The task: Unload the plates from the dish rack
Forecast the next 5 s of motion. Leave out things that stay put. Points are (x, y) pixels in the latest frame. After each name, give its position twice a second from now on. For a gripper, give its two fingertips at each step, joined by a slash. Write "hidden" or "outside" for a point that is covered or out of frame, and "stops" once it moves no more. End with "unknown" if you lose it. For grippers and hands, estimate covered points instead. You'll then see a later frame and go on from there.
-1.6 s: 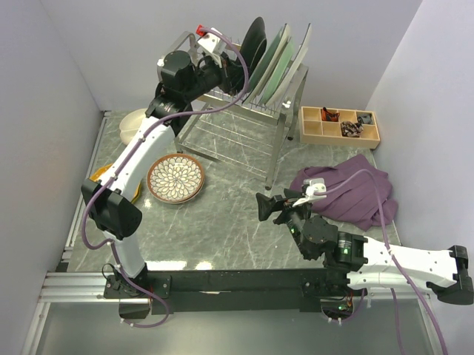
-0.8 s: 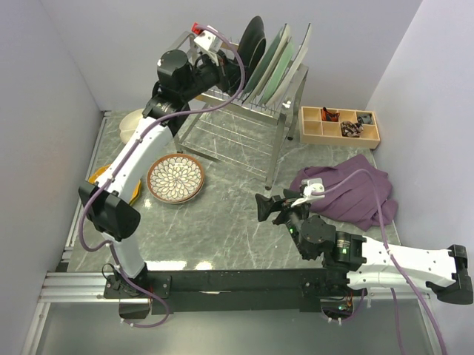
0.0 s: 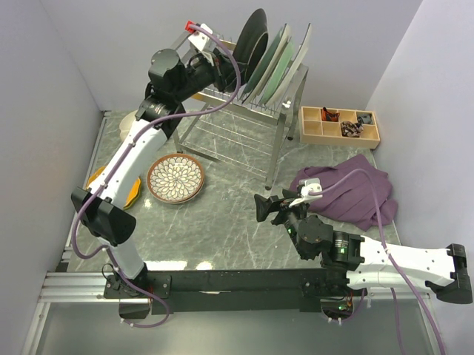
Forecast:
dark-rimmed cream plate: (247, 50) (245, 50) (242, 47) (229, 38) (192, 84) (163, 134) (178, 173) (203, 197) (214, 202) (215, 204) (223, 206)
robot's left gripper: (246, 63)/(247, 64) (245, 62)/(245, 62) (239, 68)/(239, 68) (226, 58)/(226, 58) (173, 92)/(173, 92) (169, 152)/(170, 152) (179, 183)/(180, 183) (215, 219)/(215, 219) (223, 222)/(223, 223) (224, 224)/(224, 224) (233, 229)/(233, 229)
robot's right gripper: (256, 194)/(283, 190) (256, 194)/(283, 190) (255, 195)/(282, 190) (255, 195)/(282, 190) (256, 194)/(282, 190) (259, 193)/(285, 189) (250, 193)/(274, 189) (246, 200)/(266, 202) (246, 206)/(262, 211) (257, 203)/(273, 209) (245, 199)/(265, 203)

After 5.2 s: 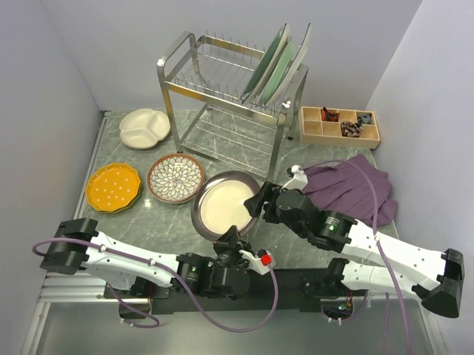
dark-rimmed cream plate: (227, 206) (225, 206) (233, 211) (238, 202) (192, 233) (164, 234) (153, 236) stops
robot's left gripper: (235, 228)/(236, 228) (234, 227)/(234, 227) (230, 215)/(243, 236) (227, 211)/(248, 236) (181, 186)/(201, 205) (171, 185)/(191, 203) (170, 185)/(190, 202) (171, 186)/(192, 202) (173, 185)/(195, 201) (179, 174)/(207, 191) (199, 92)/(224, 101)
robot's right gripper: (245, 202)/(264, 206) (247, 206)/(248, 206) (255, 210)/(257, 210) (260, 201)/(262, 202) (212, 227)/(214, 227) (183, 227)/(185, 227) (170, 231)/(172, 231) (166, 226)/(176, 228) (178, 220)/(192, 223) (217, 198)/(240, 196) (255, 201)/(276, 196)

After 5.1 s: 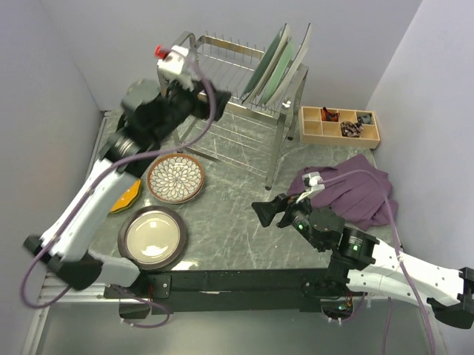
robot's left gripper: (207, 85)/(231, 94) (240, 72)/(254, 81) (246, 66)/(256, 73) (255, 70)/(260, 74) (258, 68)/(263, 73) (261, 70)/(263, 71) (260, 70)/(262, 72) (261, 70)/(263, 71) (261, 67)/(263, 68) (258, 61)/(259, 63) (260, 66)/(261, 68)

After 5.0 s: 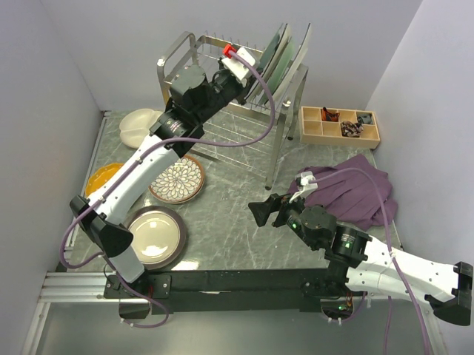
teal plate: (262, 60) (262, 58) (264, 56) (264, 56) (259, 59) (255, 63) (245, 64) (232, 63) (230, 87) (204, 117) (212, 161)
robot's left gripper: (260, 66)/(261, 68) (259, 66)/(261, 68) (258, 65)/(260, 66) (258, 64)/(260, 66) (257, 59)/(259, 61) (257, 62)/(258, 64) (257, 69)/(258, 71) (247, 67)/(248, 69) (252, 98)/(253, 99) (225, 129)/(226, 130) (237, 177)/(237, 179)
robot's right gripper: (250, 203)/(273, 197) (250, 203)/(272, 197) (250, 203)/(272, 197) (248, 204)/(271, 198) (248, 205)/(271, 199) (248, 205)/(271, 199) (247, 205)/(270, 199) (247, 205)/(270, 199) (247, 205)/(270, 199) (252, 202)/(274, 197) (271, 189)/(287, 190)

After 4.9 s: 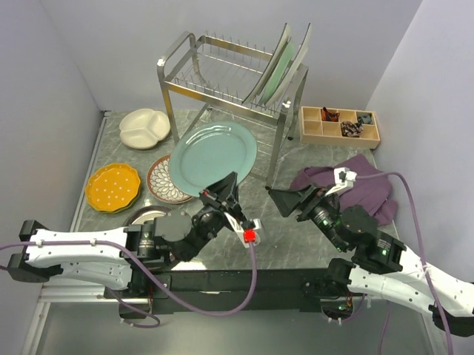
teal plate: (213, 159) (216, 180) (224, 200) (230, 208) (235, 213) (237, 212) (222, 211) (184, 220) (170, 223) (166, 227) (164, 231)
robot's left gripper: (237, 174)/(237, 175) (237, 195)/(238, 196) (247, 222)/(248, 223) (250, 227)/(251, 228) (255, 235)/(255, 238) (255, 230)/(261, 256) (233, 187)/(255, 224) (202, 173)/(225, 201) (205, 181)/(228, 208) (191, 179)/(213, 204) (192, 177)/(217, 202)
robot's right gripper: (270, 190)/(286, 190) (273, 186)/(285, 189) (262, 181)/(276, 186) (247, 200)/(255, 203) (254, 208)/(254, 209) (257, 204)/(258, 205) (240, 203)/(241, 204) (194, 206)/(196, 206) (180, 211)/(182, 211) (177, 217)/(179, 217) (174, 218)/(182, 218)

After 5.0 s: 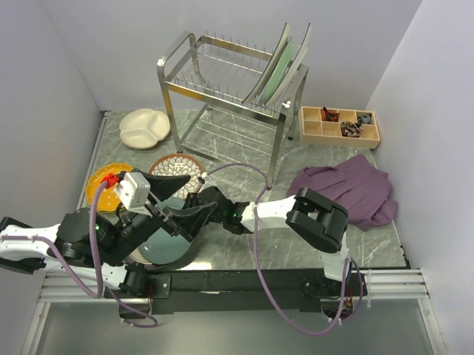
teal plate: (164, 231) (162, 232) (158, 234) (155, 235) stops
pale green square plate: (267, 64) (267, 64) (267, 64) (267, 64) (267, 64) (267, 64) (267, 64) (267, 64) (267, 64) (266, 61) (260, 56)
robot's left gripper: (193, 177)/(217, 202) (197, 179)/(222, 204) (195, 177)/(221, 202) (198, 177)/(225, 203) (196, 175)/(224, 200) (199, 176)/(227, 201) (199, 166)/(228, 190) (231, 93)/(255, 107) (255, 89)/(267, 100) (260, 78)/(267, 85) (256, 75)/(266, 83)
robot's right gripper: (175, 218)/(183, 219) (184, 216)/(193, 216) (188, 216)/(190, 216) (186, 218)/(188, 218) (185, 218)/(187, 218) (182, 219)/(188, 219) (192, 202)/(213, 200) (238, 205)/(259, 199) (256, 207)/(275, 199) stops

